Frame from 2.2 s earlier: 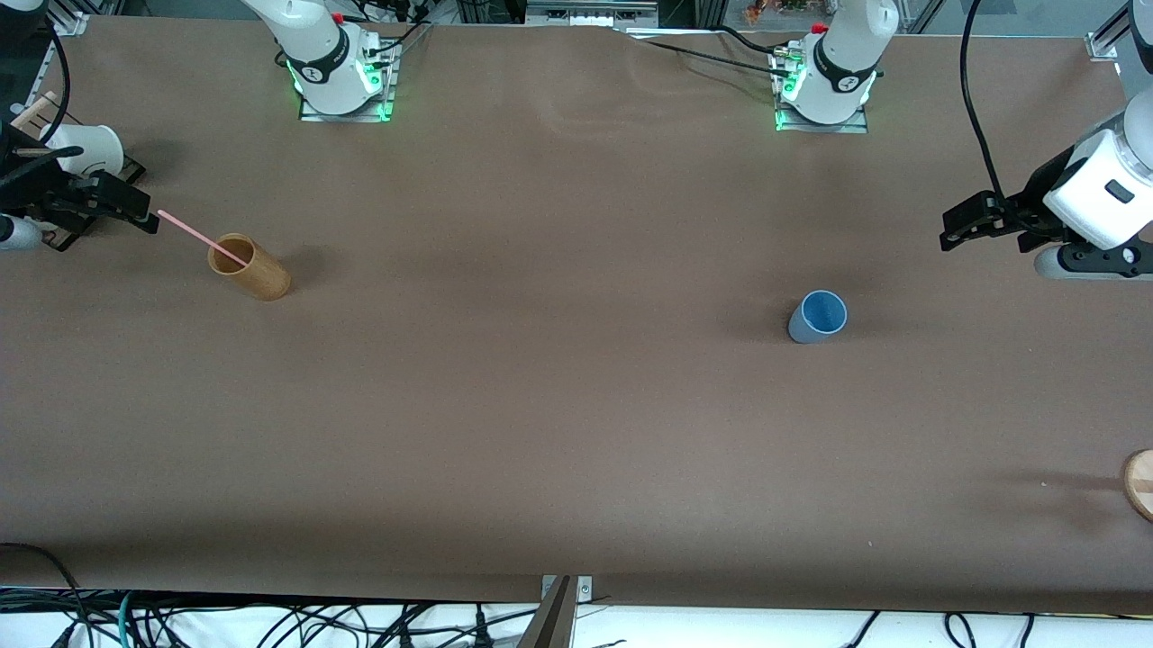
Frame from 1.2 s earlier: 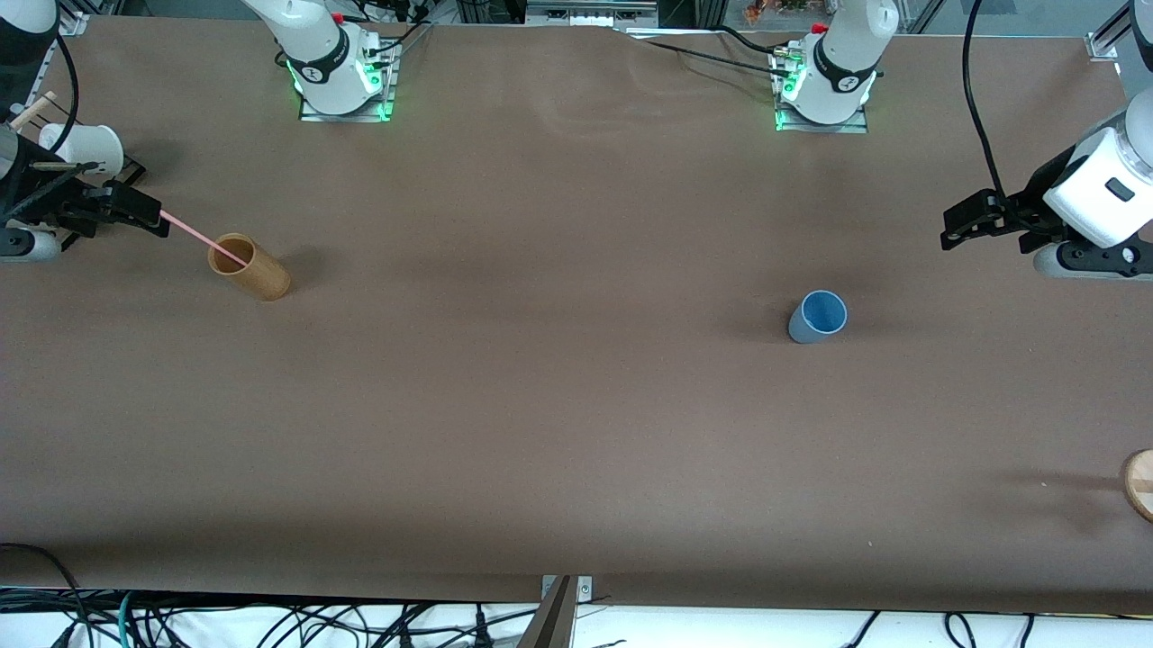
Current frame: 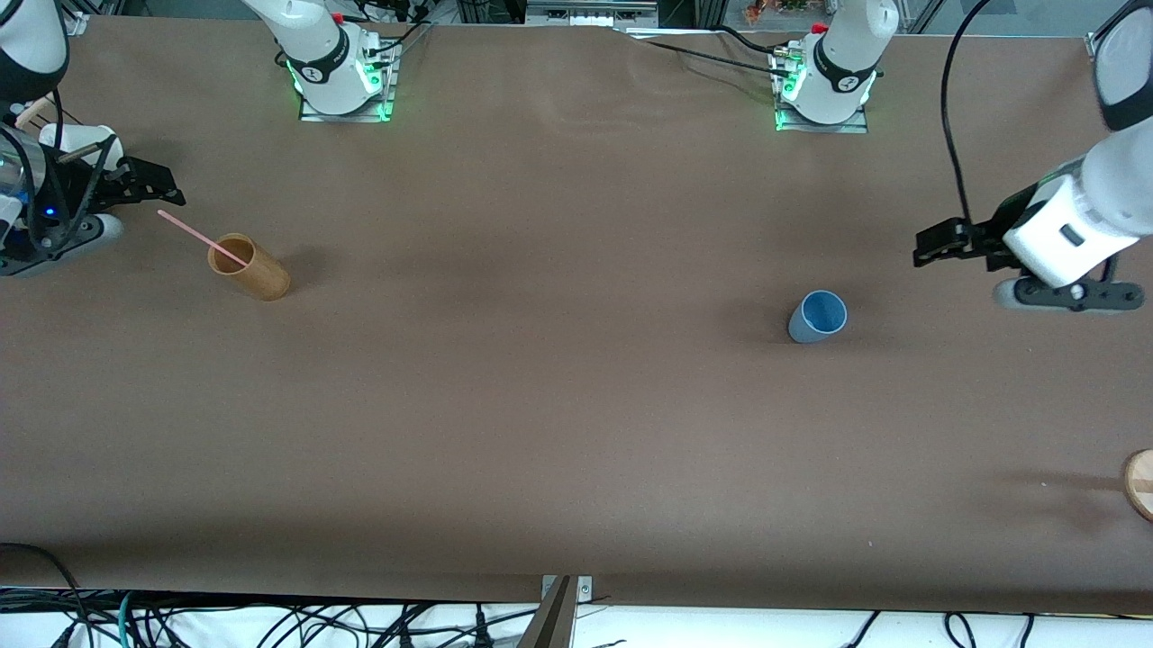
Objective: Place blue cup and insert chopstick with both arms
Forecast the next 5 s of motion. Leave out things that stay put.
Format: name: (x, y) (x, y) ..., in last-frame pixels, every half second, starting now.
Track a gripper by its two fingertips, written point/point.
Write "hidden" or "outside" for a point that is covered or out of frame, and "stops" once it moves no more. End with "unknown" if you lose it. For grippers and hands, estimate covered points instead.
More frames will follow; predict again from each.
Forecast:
pink chopstick: (213, 245) (213, 245) (213, 245) (213, 245) (213, 247) (213, 251) (213, 253) (213, 251) (195, 239) (157, 223) (159, 223)
robot's left gripper: (918, 258)/(985, 263) (826, 290)/(886, 299) (779, 297)/(831, 305) (776, 292)/(827, 299) (774, 297)/(824, 303) (768, 303)/(816, 307) (779, 308)/(803, 309) (792, 316)/(795, 316) (717, 308)/(720, 308) (602, 288)/(605, 287) (574, 294)/(577, 293)
robot's right gripper: (121, 225)/(179, 200) (121, 242)/(170, 203) (160, 247)/(197, 206) (170, 260)/(198, 223) (178, 256)/(195, 233) (181, 252)/(193, 237) (186, 246)/(189, 242) (186, 243)/(190, 238) (170, 230)/(173, 226) (96, 194)/(101, 189) (111, 190)/(117, 186)

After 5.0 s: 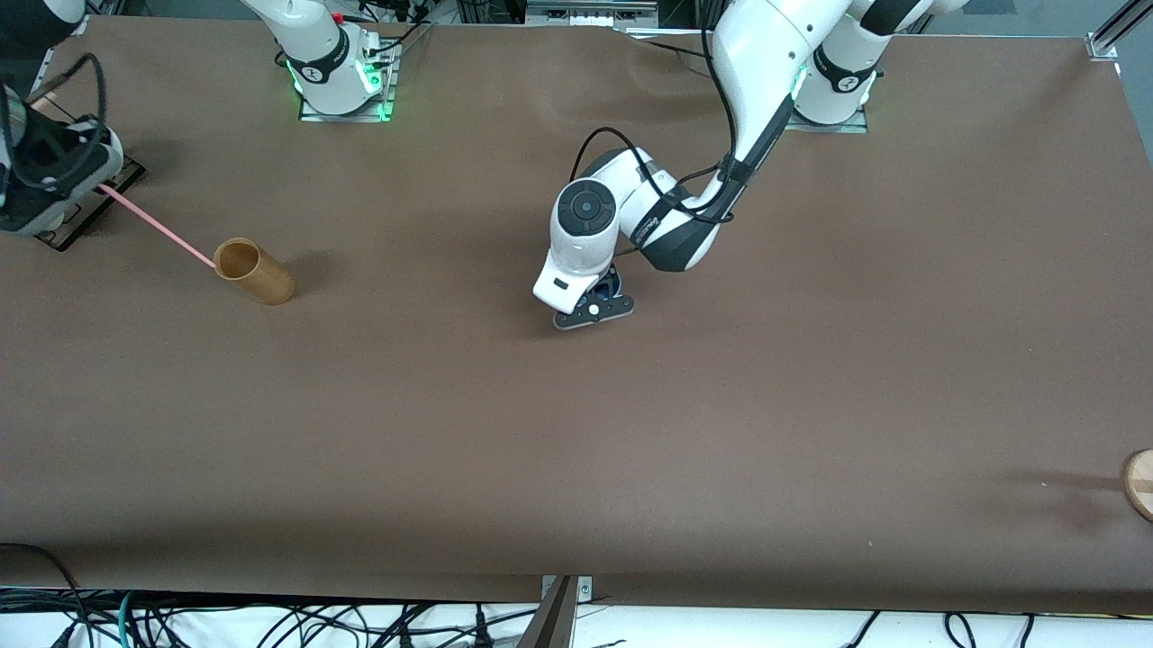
pink chopstick: (155, 223) (232, 224) (309, 226) (387, 226) (479, 244) (553, 261) (579, 272) (586, 298) (590, 312) stops
robot's left gripper: (574, 293)/(577, 292) (563, 304)/(581, 299) (553, 299)/(603, 284) (682, 288)/(745, 275) (871, 261)/(942, 262) (962, 256)/(1036, 262) (942, 253)/(1015, 260) stops
robot's right gripper: (105, 189)/(111, 184) (219, 214)/(224, 210) (267, 208)/(273, 205) (353, 184)/(359, 182) (462, 190)/(468, 189) (540, 215)/(546, 214) (560, 213)/(566, 212) (544, 228)/(577, 222) (418, 248)/(481, 248) (252, 255)/(318, 266) (139, 230)/(210, 244)

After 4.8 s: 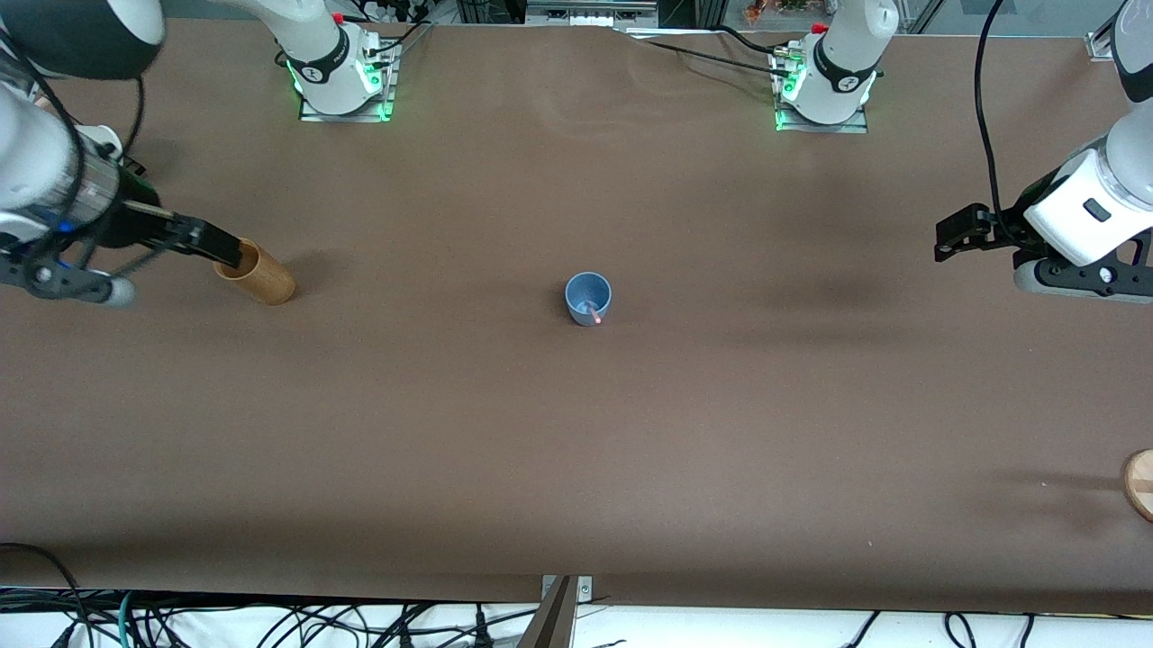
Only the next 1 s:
robot's right gripper: (171, 245)/(239, 261) (143, 221)/(210, 233) (110, 209)/(176, 218)

